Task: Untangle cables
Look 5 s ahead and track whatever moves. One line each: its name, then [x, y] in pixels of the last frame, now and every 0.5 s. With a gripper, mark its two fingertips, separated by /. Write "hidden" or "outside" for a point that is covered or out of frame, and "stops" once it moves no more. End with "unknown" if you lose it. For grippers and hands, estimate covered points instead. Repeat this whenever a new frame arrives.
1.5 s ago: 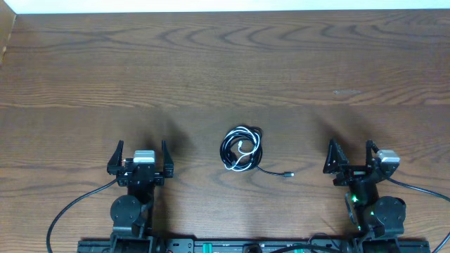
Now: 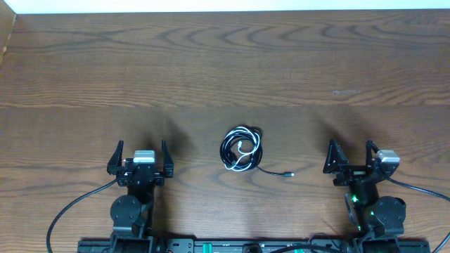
robot's left gripper: [124, 142]/[163, 143] [124, 142]/[163, 143] [124, 142]/[163, 143] [124, 142]/[163, 143] [124, 142]/[163, 143] [124, 142]/[163, 143] [124, 142]/[163, 143] [129, 142]/[167, 142] [140, 120]/[178, 123] [152, 121]/[187, 127] [167, 128]/[198, 136]
robot's right gripper: [332, 140]/[366, 141] [332, 140]/[366, 141] [332, 140]/[366, 141] [332, 140]/[366, 141] [332, 140]/[366, 141] [332, 140]/[366, 141] [332, 140]/[366, 141] [335, 136]/[371, 131] [319, 140]/[353, 129] [303, 114]/[333, 98] [289, 115]/[311, 101]

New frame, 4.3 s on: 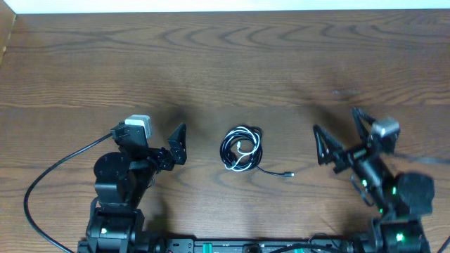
white cable: [243, 148] [243, 148] [243, 148] [243, 148] [242, 148] [241, 149] [240, 151] [238, 153] [235, 157] stops
long black cable: [243, 150] [243, 150] [243, 150] [243, 150] [243, 150] [242, 151] [240, 153] [239, 154] [236, 158] stops
thin black cable: [241, 147] [241, 147] [241, 147] [241, 147] [241, 147] [241, 148] [239, 151] [238, 152] [234, 156] stops
robot's left gripper: [148, 121]/[184, 125] [163, 125]/[196, 135] [180, 131]/[211, 136] [196, 128]/[226, 138] [179, 131]/[205, 131] [178, 139]/[203, 138] stops
robot's right gripper: [315, 123]/[349, 108] [292, 117]/[316, 97] [280, 106]/[305, 99] [287, 102]/[313, 104] [260, 116]/[285, 121] [252, 128]/[269, 133] [250, 130]/[261, 133] [245, 125]/[254, 127] [242, 139]/[250, 140] [245, 139]/[253, 139] [240, 143]/[259, 141]

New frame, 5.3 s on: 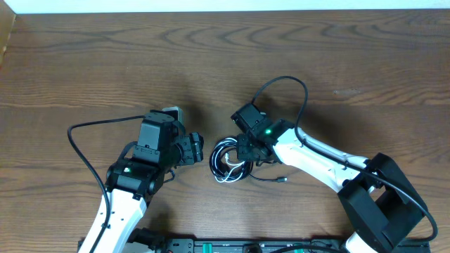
white cable: [231, 160] [233, 154] [230, 123] [240, 123] [255, 138] [260, 142] [258, 144] [257, 148] [247, 158] [243, 157] [240, 156]
long black cable: [233, 160] [235, 154] [238, 120] [242, 109] [245, 115] [246, 116] [246, 117] [243, 119] [240, 112] [224, 115] [207, 118]
thin black cable: [231, 159] [233, 152] [237, 120] [243, 106] [248, 110] [250, 113] [250, 114] [247, 115] [246, 112] [242, 117] [235, 118]
robot's left gripper: [178, 142]/[202, 140] [178, 142]/[202, 140] [200, 125]/[205, 125] [201, 118]/[219, 120] [215, 111]/[235, 116] [235, 101]/[249, 110] [240, 93]/[249, 100] [243, 98]/[244, 99] [233, 67]/[234, 68] [188, 80]/[190, 81] [184, 83]/[186, 85]
robot's right gripper: [241, 152]/[253, 153] [246, 146]/[246, 146] [234, 90]/[234, 90] [252, 81]/[252, 81] [318, 70]/[318, 70] [321, 79]/[321, 79] [318, 88]/[318, 88] [312, 92]/[312, 92] [357, 80]/[357, 80] [274, 87]/[303, 77] [244, 112]/[273, 94]

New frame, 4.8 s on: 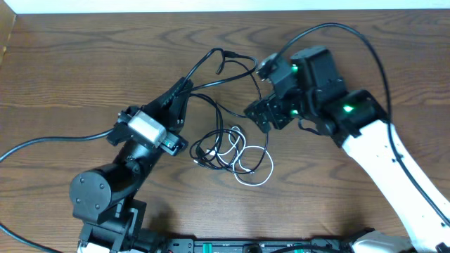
white cable: [240, 156] [239, 155] [237, 155] [237, 155] [237, 155] [237, 155] [237, 155] [235, 156] [234, 159] [231, 162] [227, 164]
long black cable: [214, 116] [198, 121] [182, 126] [180, 128] [181, 129] [181, 129] [181, 129] [180, 131] [179, 134] [178, 137] [177, 139]
thin black cable: [240, 119] [228, 117] [215, 114] [214, 114] [215, 115] [215, 115] [215, 115] [211, 117] [210, 121] [208, 125] [204, 127]
robot's left gripper: [187, 81]/[188, 82] [163, 76]/[165, 77] [141, 85]/[143, 85] [141, 87]/[143, 87] [143, 89]/[145, 90] stops
robot's right gripper: [246, 111]/[272, 92] [267, 99]/[302, 93] [256, 132]/[284, 127] [247, 146]/[260, 136] [222, 144]/[234, 130] [227, 136]/[240, 122] [232, 123]/[247, 115] [226, 130]/[241, 122] [228, 140]/[244, 130] [217, 157]/[233, 146] [220, 155]/[231, 146]

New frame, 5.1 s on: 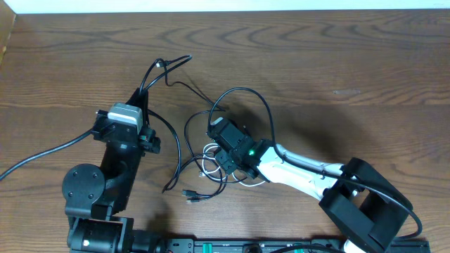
white cable: [226, 164] [226, 164] [225, 165] [233, 147] [296, 106] [369, 73] [343, 73] [295, 79] [316, 88] [364, 100] [411, 113]
long black cable: [177, 139] [177, 139] [177, 140] [182, 136] [193, 135] [204, 137] [222, 136] [240, 157] [240, 169] [236, 166] [231, 162]
thin black cable: [203, 128] [203, 128] [203, 129] [205, 126] [219, 123] [236, 122] [252, 120] [263, 133] [263, 141] [261, 141] [259, 141]
robot's left gripper: [143, 90]/[145, 90] [143, 90]/[145, 90] [143, 90]/[145, 90] [146, 94]/[147, 94] [149, 99]/[150, 100] [149, 100]/[151, 100] [160, 103]/[162, 103] [217, 153]/[217, 155] [199, 137]/[200, 139] [193, 131]/[194, 133] [192, 122]/[193, 123]
robot's right gripper: [220, 154]/[230, 146] [219, 155]/[229, 147] [221, 150]/[221, 150] [229, 121]/[229, 121] [331, 37]/[331, 37] outside outside [294, 35]/[294, 35] [406, 25]/[406, 25] outside outside

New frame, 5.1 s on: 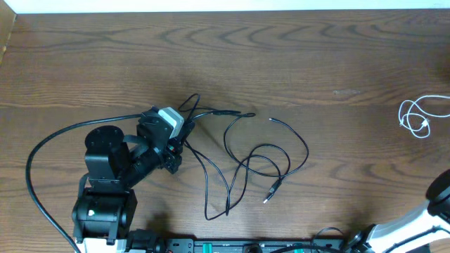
long black cable: [231, 162] [230, 162] [230, 163] [229, 163] [224, 171] [218, 178] [217, 179] [232, 155] [247, 130] [262, 116] [274, 107]
thin black cable: [259, 141] [259, 141] [259, 141] [259, 141] [252, 137] [246, 133] [242, 124] [247, 95] [252, 66] [252, 60] [252, 60]
robot's left gripper: [192, 122]/[193, 123] [192, 123]/[193, 124] [192, 123]/[193, 124] [187, 119]/[198, 128] [178, 98]/[190, 105] [152, 106]/[161, 106] [152, 110]/[160, 110] [152, 110]/[160, 110] [152, 111]/[161, 111] [153, 112]/[161, 112] [161, 119]/[167, 119]
robot's right gripper: outside outside [443, 60]/outside [397, 4]/[426, 19] [298, 58]/[334, 56] [244, 95]/[277, 101] [233, 119]/[242, 123] [244, 92]/[244, 92] outside outside outside

